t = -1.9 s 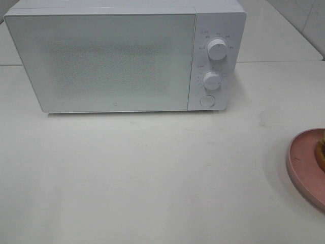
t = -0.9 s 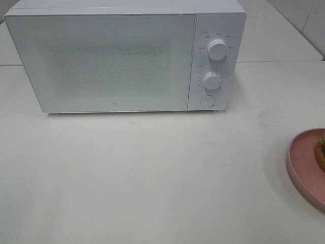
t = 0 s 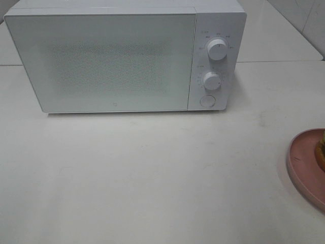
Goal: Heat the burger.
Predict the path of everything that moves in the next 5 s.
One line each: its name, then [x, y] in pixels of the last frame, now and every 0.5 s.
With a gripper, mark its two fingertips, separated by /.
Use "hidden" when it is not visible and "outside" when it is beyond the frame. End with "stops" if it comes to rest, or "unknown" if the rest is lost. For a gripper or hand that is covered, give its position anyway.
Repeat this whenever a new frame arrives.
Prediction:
black robot gripper: outside [311, 79]/[313, 69] [283, 77]/[286, 67] [261, 88]/[264, 79] [244, 99]/[247, 91] [228, 109]/[231, 102] [211, 119]/[215, 112] [225, 115]/[228, 112] [233, 119]/[234, 115] [225, 124]/[225, 119] [221, 112]/[221, 108]

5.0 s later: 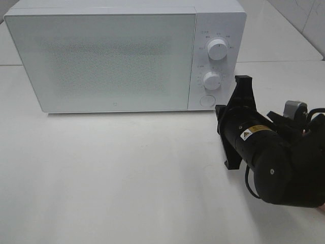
white microwave door: [108, 63] [108, 63] [108, 63] [108, 63] [108, 63] [108, 63] [102, 76] [89, 92] [74, 105] [71, 108] [71, 108]
black robot gripper: [221, 112]/[221, 108] [218, 107]/[219, 103] [210, 107]/[211, 104] [208, 103]/[208, 100] [208, 102]/[208, 98] [206, 102]/[207, 98] [206, 102]/[206, 98] [205, 102]/[206, 98] [208, 102]/[208, 98] [210, 105]/[211, 101] [209, 110]/[210, 106]

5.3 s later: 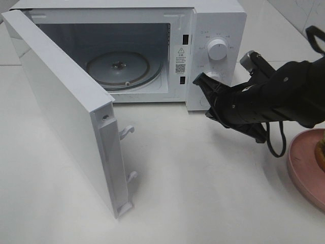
black robot gripper: [208, 114]/[209, 110] [221, 134]/[223, 128] [265, 149]/[270, 147] [278, 148]/[283, 146] [286, 148]/[291, 146] [295, 161]/[305, 154] [289, 178]/[309, 165] [277, 182]/[309, 167] [272, 191]/[311, 175] [286, 192]/[306, 182] [298, 189]/[306, 183]

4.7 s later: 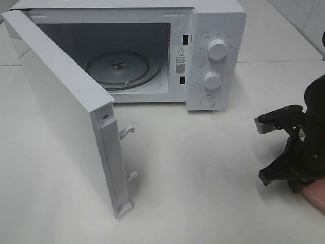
pink plate: [324, 170] [324, 167] [324, 157] [324, 142] [324, 128] [324, 124] [319, 130] [294, 130] [266, 129] [234, 129] [221, 120]
burger: hidden hidden hidden hidden hidden hidden [318, 96] [286, 99] [251, 102] [213, 103] [198, 97]
black robot gripper: [296, 190]/[304, 184] [300, 189]/[307, 182] [306, 180]/[312, 174] [313, 168]/[318, 161] [320, 157]/[323, 151] [321, 158]/[324, 152] [318, 167]/[321, 160] [304, 169]/[306, 161] [287, 169]/[289, 161] [267, 166]/[270, 158] [263, 154]/[265, 146]

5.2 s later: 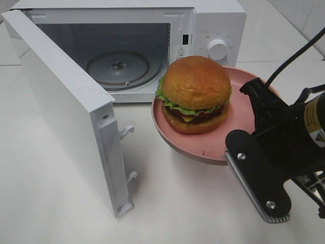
pink plate: [218, 115] [217, 112] [210, 105] [191, 99] [171, 99] [149, 90] [134, 86] [125, 76] [123, 72] [122, 68] [122, 64]
burger: [194, 95] [194, 93] [190, 86] [173, 80] [153, 84] [131, 76] [118, 73] [108, 66] [108, 59] [108, 53] [108, 49]
black robot gripper: [262, 147]/[264, 140] [264, 137]/[267, 129] [257, 127]/[259, 120] [232, 118]/[235, 112] [208, 115]/[210, 109] [179, 105]/[180, 99] [160, 101]/[161, 95] [146, 92]/[147, 86] [142, 88]/[143, 83] [138, 84]/[139, 79] [131, 82]/[132, 77]

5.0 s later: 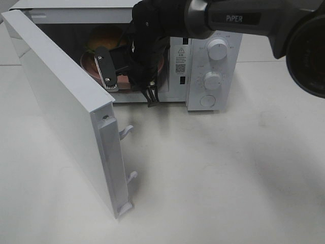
black robot gripper: [131, 82]/[132, 77] [127, 81]/[128, 76] [127, 85]/[127, 75] [134, 93]/[132, 64] [143, 99]/[141, 62] [154, 97]/[153, 56] [184, 106]/[185, 61] [214, 116]/[216, 66] outside outside outside

